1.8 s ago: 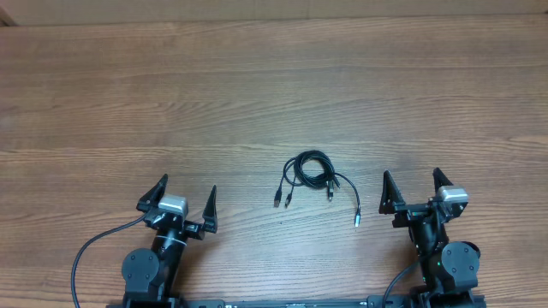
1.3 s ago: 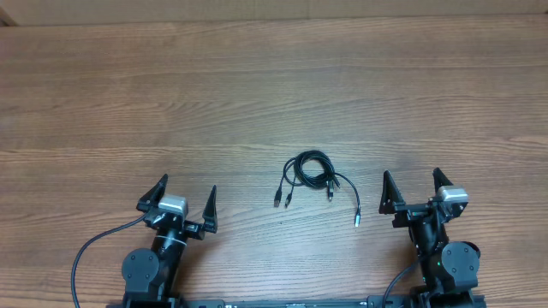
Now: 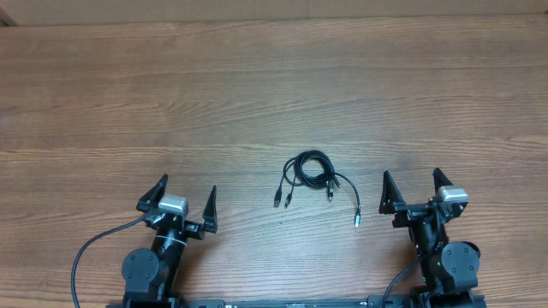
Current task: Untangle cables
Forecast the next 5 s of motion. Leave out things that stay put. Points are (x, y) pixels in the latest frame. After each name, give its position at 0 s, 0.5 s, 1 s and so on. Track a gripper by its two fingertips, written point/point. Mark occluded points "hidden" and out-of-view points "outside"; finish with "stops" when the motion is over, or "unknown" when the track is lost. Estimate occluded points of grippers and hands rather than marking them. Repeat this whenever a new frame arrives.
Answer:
robot's left gripper: (169, 177)/(213, 187) (169, 177)/(213, 187) (169, 177)/(213, 187) (169, 177)/(213, 187) (169, 182)/(213, 190) (167, 169)/(212, 174) (165, 144)/(210, 146) (162, 147)/(208, 147) (180, 120)/(221, 114) (227, 111)/(268, 116) (276, 149)/(304, 158)
robot's right gripper: (390, 175)/(435, 172) (390, 175)/(435, 172) (390, 175)/(435, 172) (390, 175)/(435, 172) (386, 179)/(430, 176) (389, 184)/(434, 181) (381, 186)/(425, 184) (380, 171)/(425, 171) (374, 168)/(418, 167) stops

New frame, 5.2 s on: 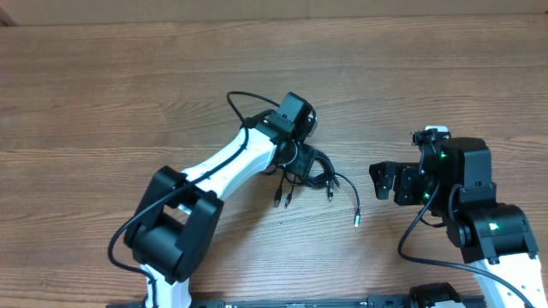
black cable bundle: (314, 174) (309, 180) (308, 171) (331, 175) (337, 171) (335, 171) (336, 171) (319, 170) (315, 170) (328, 169) (329, 164)
robot's left gripper: (286, 158)/(308, 166) (295, 166)/(295, 166) (302, 156)/(302, 156) (328, 158)/(328, 158) (336, 157)/(336, 157) (336, 156)/(336, 156) (335, 156)/(335, 156) (318, 154)/(318, 154) (314, 155)/(314, 155) (325, 157)/(325, 157) (326, 150)/(326, 150)
robot's right gripper: (374, 170)/(417, 169) (374, 170)/(417, 169) (365, 172)/(406, 174) (354, 174)/(388, 177) (354, 172)/(377, 174) (353, 178)/(361, 180) (350, 174)/(354, 175) (374, 184)/(374, 184) (381, 177)/(389, 180) (348, 170)/(363, 170) (346, 162)/(362, 163)

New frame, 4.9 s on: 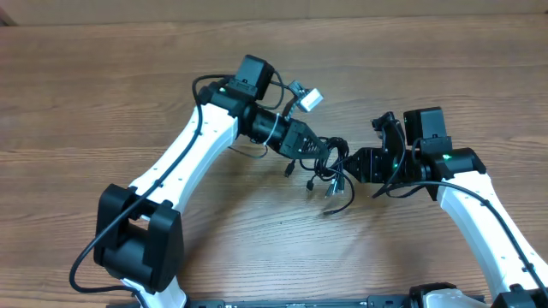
black cable bundle: (329, 165) (331, 157) (331, 152) (319, 158) (275, 166) (271, 168) (271, 168) (274, 168) (278, 165) (290, 170) (305, 177)
robot's left gripper: (327, 152)/(327, 152) (328, 141)/(329, 141) (331, 137)/(331, 137) (322, 143)/(322, 143) (277, 154)/(277, 154) (236, 154)/(261, 155) (231, 156)/(257, 157) (249, 161)/(250, 161) (263, 147)/(263, 147) (290, 161)/(290, 161) (301, 161)/(301, 161)
robot's right gripper: (347, 166)/(363, 166) (345, 152)/(360, 157) (344, 138)/(357, 146) (352, 152)/(361, 158) (352, 161)/(364, 168) (351, 165)/(363, 172) (351, 166)/(364, 173) (350, 166)/(364, 173) (347, 165)/(366, 170) (334, 172)/(352, 174) (329, 190)/(333, 190)

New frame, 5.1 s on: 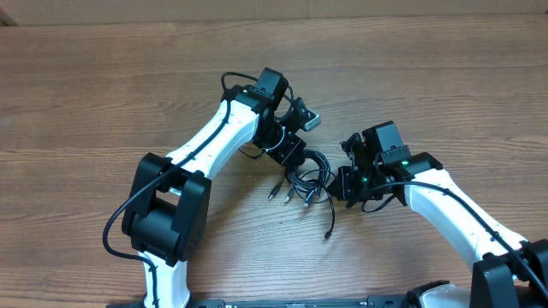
black cable bundle: (308, 178) (299, 179) (292, 176) (291, 173) (298, 176) (301, 178) (301, 182) (308, 187) (316, 190) stops
robot's left gripper: (301, 162)/(301, 162) (288, 163)/(288, 163) (279, 158)/(279, 158) (278, 157)/(278, 157) (284, 158)/(284, 158) (278, 161)/(278, 161) (277, 161)/(277, 161) (287, 168)/(287, 169) (299, 169)/(299, 169) stops
robot's right gripper: (330, 191)/(331, 191) (379, 207)/(384, 210) (341, 180)/(360, 187) (302, 195)/(318, 195) (338, 204)/(338, 204) (395, 213)/(395, 213) (334, 175)/(368, 186) (314, 175)/(336, 178) (322, 185)/(326, 185) (328, 189)/(330, 189) (328, 188)/(336, 188)

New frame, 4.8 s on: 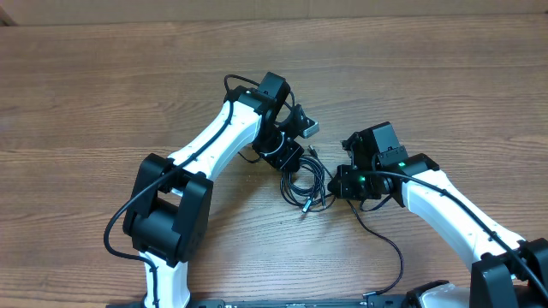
robot's right gripper: (331, 188)/(333, 188) (325, 187)/(335, 187) (324, 184)/(331, 185) (323, 185)/(323, 185) (322, 184)/(325, 185) (321, 181)/(322, 181) (318, 179)/(322, 179) (320, 179)/(320, 179) (321, 182)/(323, 182) (319, 175)/(322, 175) (323, 181)/(323, 181)

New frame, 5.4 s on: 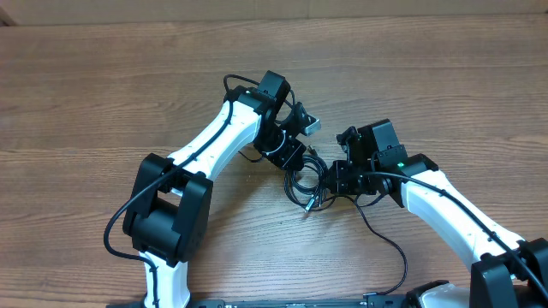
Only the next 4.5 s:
robot's right gripper: (323, 182)/(323, 182) (332, 185)/(332, 185) (348, 183)/(356, 186) (324, 185)/(331, 186) (322, 185)/(334, 187) (325, 187)/(340, 189) (323, 187)/(337, 188) (324, 187)/(333, 187) (326, 186)/(331, 187) (329, 190)/(329, 190)

